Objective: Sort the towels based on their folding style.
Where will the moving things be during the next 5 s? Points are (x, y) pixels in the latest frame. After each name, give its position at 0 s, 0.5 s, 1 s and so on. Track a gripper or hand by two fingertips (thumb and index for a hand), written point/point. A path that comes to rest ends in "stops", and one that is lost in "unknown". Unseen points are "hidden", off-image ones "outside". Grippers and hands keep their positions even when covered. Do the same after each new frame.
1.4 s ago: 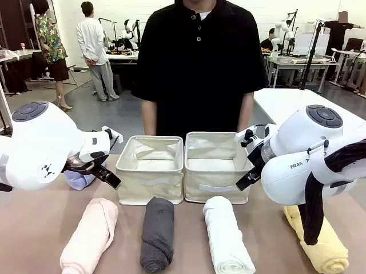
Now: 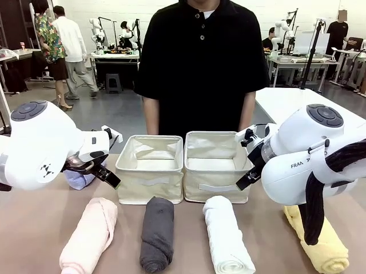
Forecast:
pink rolled towel: (90, 237) (90, 237) (90, 237) (90, 237) (90, 237) (90, 237) (90, 237) (90, 237) (90, 238) (91, 224) (104, 192)
hand on the left: outside outside outside outside outside outside (165, 131)/(162, 138) (149, 150)/(136, 159) (119, 211)/(85, 225) (116, 210)/(78, 223) (124, 171)/(95, 181)
robot's left gripper: (117, 187)/(99, 175) (102, 152)/(82, 139) (78, 82)/(53, 62) (79, 92)/(55, 75) (20, 71)/(23, 72) outside outside outside stops
robot's right gripper: (257, 175)/(239, 188) (272, 137)/(250, 150) (306, 63)/(276, 77) (301, 83)/(273, 96) (334, 84)/(331, 82) outside outside stops

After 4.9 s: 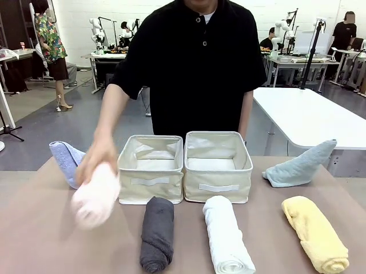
pink rolled towel: (96, 195) (138, 182) (179, 169) (213, 159) stops
lavender blue triangle-folded towel: (77, 165) (77, 165) (77, 165) (77, 165) (77, 165) (77, 165) (77, 165) (75, 165) (56, 150) (25, 122) (18, 115)
hand on the left: (117, 172)/(85, 183) (151, 166)/(134, 175) (186, 159)/(184, 167) (213, 155)/(223, 161) (203, 139)/(208, 146) (192, 118)/(189, 123) outside outside outside outside (170, 144)/(164, 153)
robot's left gripper: outside outside (46, 131)/(27, 128) (60, 139)/(41, 135) (60, 142)/(42, 139) (72, 156)/(54, 153) (65, 157)/(63, 157) (64, 159)/(58, 158) (56, 148)/(53, 148) outside outside

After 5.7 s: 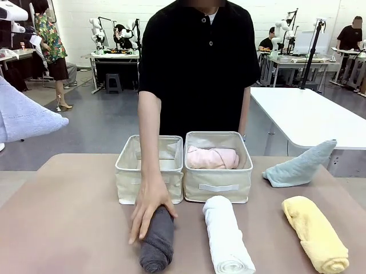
dark gray rolled towel: (157, 235) (153, 225) (176, 186) (206, 139) (217, 157) (214, 168) stops
lavender blue triangle-folded towel: (19, 114) (20, 110) (29, 110) (40, 111) (84, 108) (82, 107) (84, 107) (85, 107) (85, 107) (85, 107) (105, 116)
hand on the left: (176, 216)/(141, 238) (170, 210)/(137, 229) (185, 174)/(171, 189) (205, 131)/(214, 140) (221, 150)/(231, 159) (216, 157)/(222, 169) (201, 130)/(200, 136) outside outside outside outside
robot's left gripper: outside outside outside (13, 88)/(17, 86) (60, 85)/(64, 83) (62, 83)/(65, 82) (65, 84)/(68, 83) (65, 84)/(68, 83) (65, 84)/(68, 83) (65, 84)/(68, 83) (83, 91)/(87, 90)

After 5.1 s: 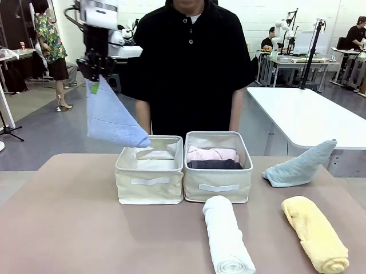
white rolled towel: (227, 237) (227, 237) (227, 237) (227, 237) (231, 232) (229, 175) (223, 148) (219, 162) (216, 173) (216, 178) (216, 178)
lavender blue triangle-folded towel: (110, 119) (128, 125) (140, 132) (147, 138) (149, 145) (148, 151) (146, 156) (146, 161) (144, 166) stops
hand on the right: outside outside (235, 142)/(237, 151) (217, 177)/(237, 193) (213, 210)/(248, 237) (227, 161)/(243, 181) (228, 138)/(229, 152) (221, 152)/(216, 164) (217, 164)/(213, 174) (218, 161)/(222, 170) (220, 138)/(225, 146)
robot's left gripper: (92, 92)/(95, 91) (113, 100)/(116, 100) (126, 109)/(129, 108) (134, 115)/(136, 114) (133, 124)/(135, 123) (132, 136)/(135, 135) (125, 135)/(127, 133) (130, 144)/(133, 143) (132, 156)/(135, 155) (128, 154)/(141, 152) (128, 154)/(141, 151)

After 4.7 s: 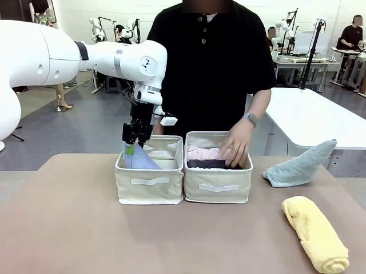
yellow rolled towel: (316, 235) (316, 235) (316, 235) (316, 235) (316, 235) (316, 235) (316, 235) (316, 235) (315, 232) (280, 172) (232, 136)
hand on the right: (220, 155)/(226, 164) (220, 127)/(224, 134) outside outside outside outside (246, 146)/(255, 151) (280, 204)/(315, 212) (292, 220)/(331, 234) (270, 159)/(296, 177) (229, 123)/(230, 132)
robot's left gripper: (130, 155)/(139, 153) (127, 152)/(142, 148) (109, 117)/(125, 111) (12, 82)/(25, 71) (0, 95)/(11, 84) outside/(10, 79) outside/(3, 63) outside stops
robot's right gripper: outside outside outside outside outside outside outside outside/(357, 123) outside outside outside

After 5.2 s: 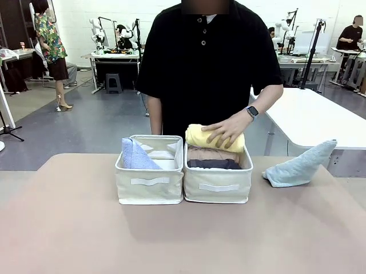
yellow rolled towel: (215, 139) (214, 146) stops
hand on the right: (213, 127)/(202, 129) (210, 138)/(198, 142) (208, 142)/(196, 146) outside outside outside outside outside outside outside outside
robot's right gripper: outside outside outside (355, 127)/(349, 135) (327, 115)/(328, 129) (329, 111)/(330, 126) (325, 128)/(337, 143) (319, 136)/(329, 150) (316, 147)/(326, 160) (316, 153)/(319, 158) (317, 154)/(320, 157)

